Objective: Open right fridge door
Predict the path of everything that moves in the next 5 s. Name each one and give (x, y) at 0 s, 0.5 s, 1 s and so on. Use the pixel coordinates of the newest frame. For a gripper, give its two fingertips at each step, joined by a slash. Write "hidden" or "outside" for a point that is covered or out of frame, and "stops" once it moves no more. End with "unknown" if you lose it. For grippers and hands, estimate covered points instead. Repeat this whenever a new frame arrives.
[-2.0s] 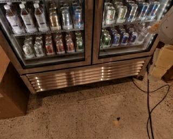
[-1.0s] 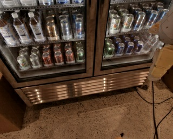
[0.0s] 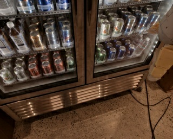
steel-framed glass fridge door: (126, 38) (137, 45) (141, 47) stops
robot gripper with yellow fingers: (148, 31)/(152, 80) (148, 31)/(152, 80) (149, 31)/(152, 80) (140, 40)/(143, 81) (131, 55)/(132, 87) (131, 55)/(132, 87) (130, 59)/(134, 94) (130, 66)/(137, 106) (127, 68)/(137, 112) (113, 71)/(135, 112) (105, 72)/(132, 110)

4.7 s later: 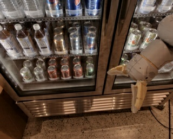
robot gripper with yellow fingers: (108, 72)/(134, 112) (104, 71)/(132, 109) (99, 70)/(129, 107) (101, 70)/(126, 111) (102, 73)/(121, 119) (102, 73)/(121, 119) (102, 74)/(120, 117) (102, 74)/(121, 114) (102, 74)/(120, 114) (105, 74)/(119, 117) (107, 72)/(118, 117)

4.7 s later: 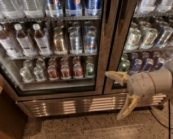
steel-framed glass fridge door: (141, 47) (141, 47) (141, 47) (141, 47) (141, 47) (141, 47) (141, 47) (141, 48) (143, 50) (134, 47) (132, 49)
robot gripper with yellow fingers: (106, 74)/(119, 118) (108, 71)/(118, 116) (109, 68)/(117, 114) (111, 63)/(117, 111) (112, 55)/(119, 108) (114, 56)/(118, 108) (115, 56)/(118, 109) (118, 57)/(116, 110) (119, 55)/(118, 107) stops

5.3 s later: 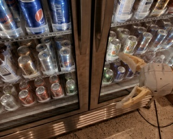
steel-framed glass fridge door: (132, 49) (132, 49) (132, 49) (132, 49) (132, 49) (132, 49) (132, 49) (132, 49) (132, 49) (132, 49) (138, 53)
robot gripper with yellow fingers: (119, 55)/(117, 107) (124, 45)/(120, 102) (123, 38)/(119, 95) (122, 30)/(115, 83) (122, 26)/(114, 77) (120, 26)/(115, 76) (119, 26)/(115, 75) (119, 25)/(112, 71) (117, 23)/(114, 69) (115, 21)/(118, 68) (109, 27)/(119, 69)

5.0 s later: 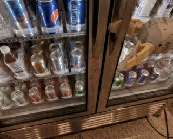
steel-framed glass fridge door: (138, 53) (138, 53) (138, 53) (138, 53) (138, 49) (137, 47) (124, 46) (106, 46) (101, 46) (102, 46) (103, 47)
robot gripper with yellow fingers: (109, 27)/(119, 69) (109, 27)/(116, 64) (109, 28)/(111, 53) (111, 27)/(109, 41) (118, 19)/(110, 38) (122, 18)/(111, 37) (118, 24)/(110, 37) (111, 33)/(108, 39) (106, 44)/(105, 47) (103, 56)/(102, 59) (99, 68)/(99, 70)

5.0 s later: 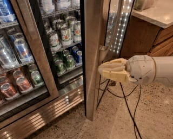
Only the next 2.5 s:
steel-framed glass fridge door: (103, 47) (114, 47) (124, 48) (134, 44) (144, 40) (150, 37)
robot gripper with yellow fingers: (99, 68)/(99, 70) (96, 89)/(96, 92) (93, 111)/(93, 113) (94, 116)/(94, 119) (94, 122)/(94, 125) (95, 126)/(95, 129)

